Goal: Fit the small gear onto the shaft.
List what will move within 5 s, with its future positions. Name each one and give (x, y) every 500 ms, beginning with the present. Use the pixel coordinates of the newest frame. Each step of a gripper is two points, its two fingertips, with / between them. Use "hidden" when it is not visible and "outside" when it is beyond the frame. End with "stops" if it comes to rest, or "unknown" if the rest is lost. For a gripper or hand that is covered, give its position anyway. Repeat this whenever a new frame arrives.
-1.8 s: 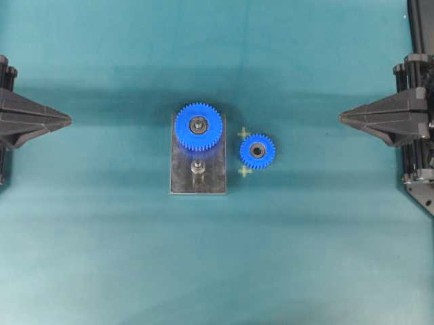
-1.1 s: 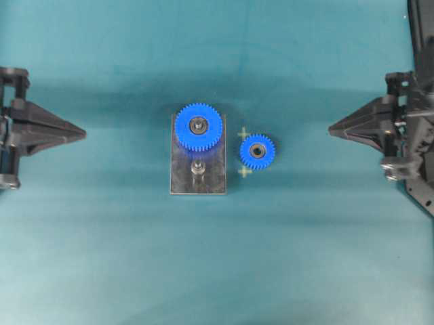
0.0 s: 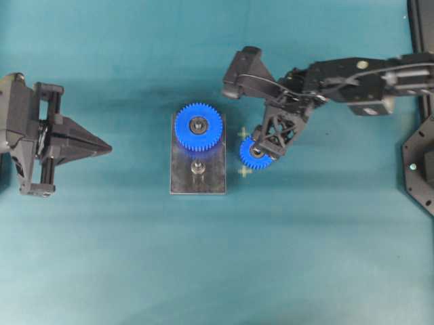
small blue gear: (257, 151) (257, 151) (257, 151) (254, 150) (233, 153) (206, 161) (200, 163) stops
left gripper: (112, 148)/(112, 150) (112, 148)/(112, 150) (112, 148)/(112, 150) (112, 147)/(112, 150) (111, 147)/(111, 150) (110, 147)/(110, 150) (109, 147)/(109, 150) (109, 147)/(109, 150) (109, 147)/(109, 150) (107, 147)/(107, 150) (103, 146)/(103, 148)
right gripper: (259, 129)/(252, 140) (259, 136)/(251, 149) (259, 142)/(252, 156) (256, 143)/(250, 156) (235, 146)/(230, 159) (208, 154)/(204, 167) (202, 156)/(198, 169) (200, 157)/(196, 170) (200, 157)/(196, 171) (200, 155)/(196, 170) (204, 155)/(202, 171)

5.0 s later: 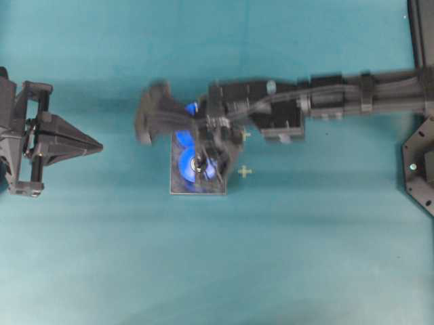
right gripper: (204, 155)/(202, 171) (202, 156)/(198, 172) (201, 155)/(196, 172) (205, 156)/(200, 172) (202, 154)/(196, 168) (199, 152)/(192, 166) (202, 153)/(195, 169) (202, 155)/(196, 170) (217, 158)/(213, 170) (238, 158)/(236, 164) (256, 156)/(255, 159)

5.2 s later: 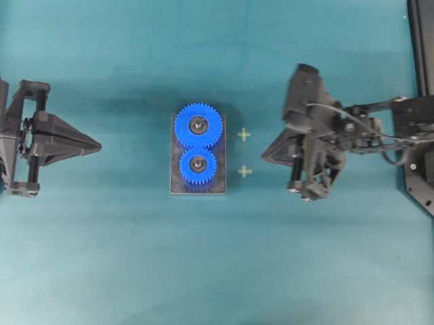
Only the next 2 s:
right gripper: (262, 155)/(262, 158) (266, 148)/(266, 151) (268, 145)/(268, 148) (270, 146)/(270, 149) (272, 148)/(272, 151)

